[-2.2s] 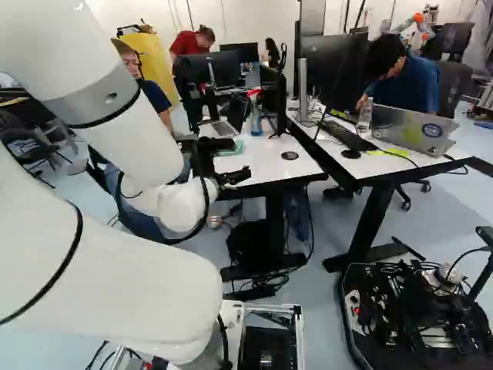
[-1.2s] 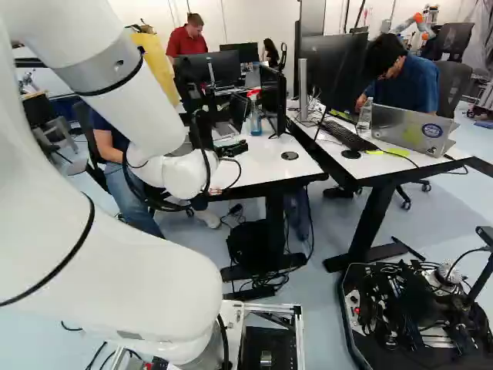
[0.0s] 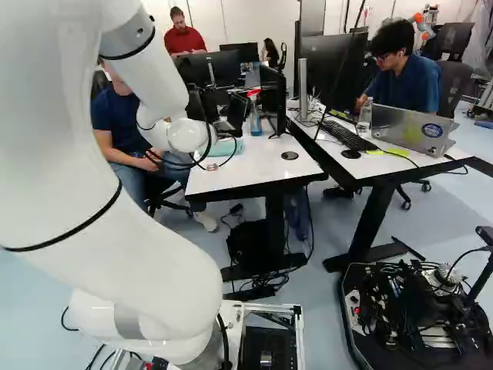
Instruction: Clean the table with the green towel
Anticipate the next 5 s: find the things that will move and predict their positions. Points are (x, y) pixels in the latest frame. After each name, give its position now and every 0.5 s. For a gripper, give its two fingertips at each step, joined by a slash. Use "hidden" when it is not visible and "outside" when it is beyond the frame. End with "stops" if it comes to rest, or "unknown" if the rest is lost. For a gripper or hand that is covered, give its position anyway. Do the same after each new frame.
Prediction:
robot's right gripper: (209, 137)/(239, 135) (208, 137)/(237, 136) (206, 138)/(235, 137) (204, 136)/(232, 135) (203, 129)/(231, 129) (205, 136)/(232, 135) (207, 142)/(233, 141) (210, 146)/(235, 146) (212, 148)/(236, 148) (218, 149)/(231, 149) (223, 150)/(227, 150)

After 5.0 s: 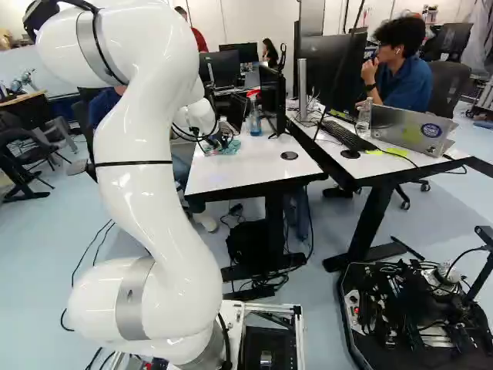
green towel: (223, 147) (223, 144) (223, 142) (224, 137) (227, 135) (235, 137) (245, 140) (255, 141) (263, 142) (267, 143) (268, 145)
robot's right gripper: (223, 150)/(227, 150) (222, 146)/(226, 146) (221, 139)/(225, 139) (220, 133)/(224, 133) (224, 131)/(228, 131) (231, 133)/(236, 133) (240, 135)/(244, 136) (250, 137)/(254, 137) (260, 139)/(265, 139) stops

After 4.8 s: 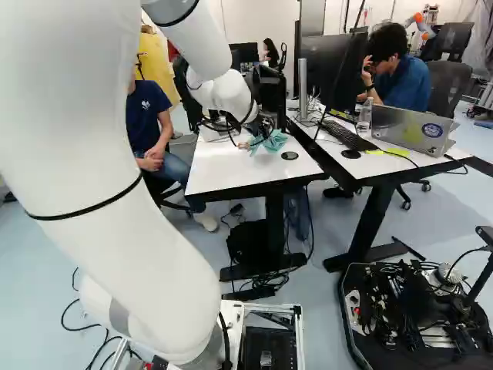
green towel: (268, 143) (268, 149) (268, 155) (268, 158) (268, 159) (266, 158) (263, 156) (257, 159) (264, 162) (271, 160) (276, 157)
robot's right gripper: (264, 138)/(268, 138) (264, 144)/(269, 145) (264, 152)/(269, 152) (265, 156)/(269, 157) (265, 157)/(269, 157) (264, 158)/(268, 159) (260, 155)/(265, 156) (254, 157)/(258, 158) (262, 161)/(266, 162) (273, 160)/(277, 161) (275, 155)/(279, 156)

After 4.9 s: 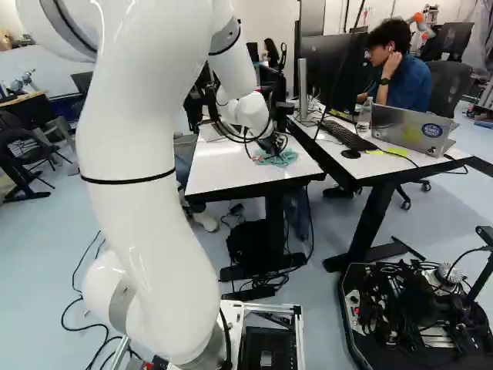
green towel: (277, 158) (272, 153) (264, 151) (263, 155) (274, 158) (275, 156) (265, 153) (258, 154) (259, 157) (267, 156) (265, 151)
robot's right gripper: (275, 156)/(280, 157) (271, 151)/(275, 151) (263, 149)/(267, 149) (261, 153)/(265, 154) (269, 157)/(273, 157) (273, 154)/(277, 154) (265, 150)/(269, 151) (255, 153)/(259, 153) (258, 157)/(263, 158) (267, 155)/(271, 155) (265, 150)/(269, 150)

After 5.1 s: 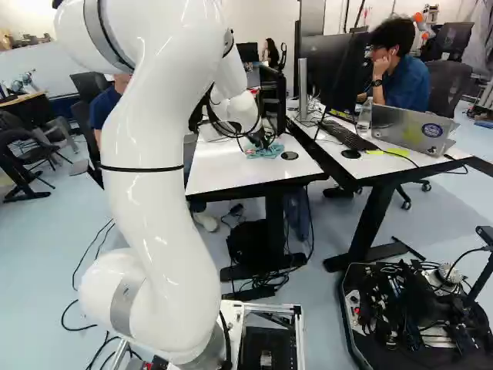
green towel: (265, 150) (261, 150) (261, 154) (268, 157) (271, 155) (263, 153) (262, 153) (261, 149) (256, 151) (247, 154) (245, 151)
robot's right gripper: (264, 149)/(268, 149) (260, 148)/(264, 149) (261, 153)/(265, 154) (269, 157)/(273, 157) (269, 152)/(274, 153) (262, 153)/(266, 154) (261, 148)/(265, 149) (259, 144)/(264, 145) (253, 146)/(258, 147) (246, 149)/(251, 151) (244, 144)/(249, 146)

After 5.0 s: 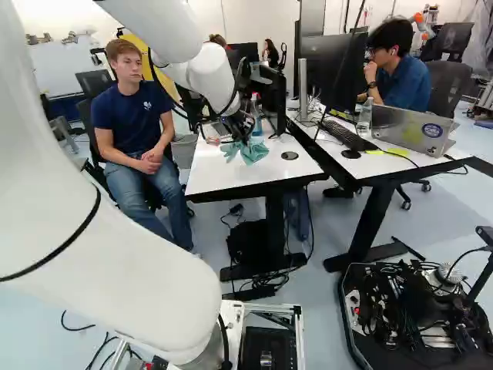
green towel: (245, 151) (245, 151) (247, 149) (250, 146) (255, 142) (259, 142) (261, 148) (264, 151) stops
robot's right gripper: (244, 144)/(249, 146) (244, 144)/(249, 146) (245, 143)/(249, 145) (249, 140)/(253, 141) (255, 135)/(259, 136) (259, 135)/(263, 137) (261, 142)/(265, 144) (264, 145)/(268, 147) (265, 150)/(269, 151) stops

